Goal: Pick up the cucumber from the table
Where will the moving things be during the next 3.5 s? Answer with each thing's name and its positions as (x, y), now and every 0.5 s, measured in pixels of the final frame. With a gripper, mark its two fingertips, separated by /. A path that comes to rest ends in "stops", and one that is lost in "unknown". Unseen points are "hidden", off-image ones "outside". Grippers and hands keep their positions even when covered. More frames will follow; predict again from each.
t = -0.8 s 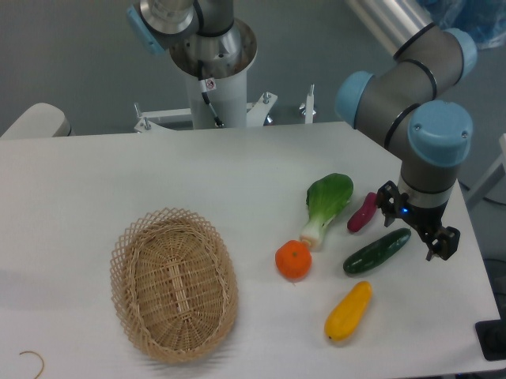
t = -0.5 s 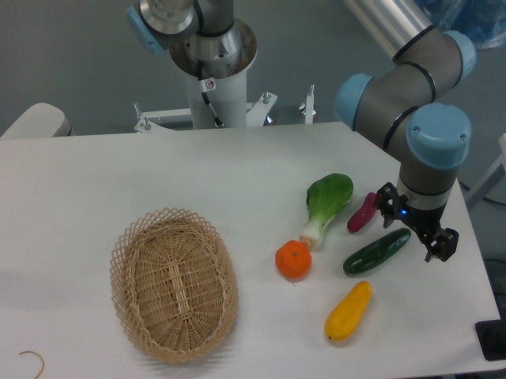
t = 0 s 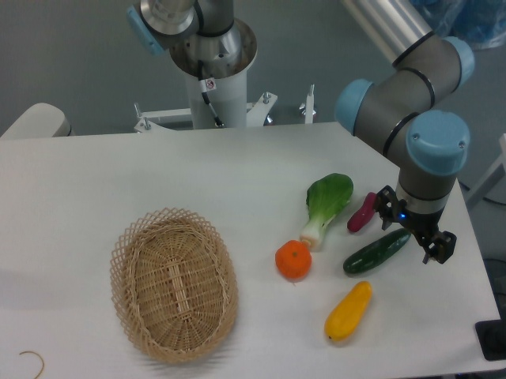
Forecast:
dark green cucumber: (377, 252) (377, 252) (377, 252) (377, 252) (377, 252) (383, 251) (380, 242) (363, 221)
gripper: (425, 258)/(388, 228) (425, 267)/(387, 238) (412, 269)/(375, 244) (397, 263)/(363, 238) (393, 266)/(362, 243) (383, 259)/(375, 253) (397, 242)/(390, 236) (374, 215)/(366, 208)

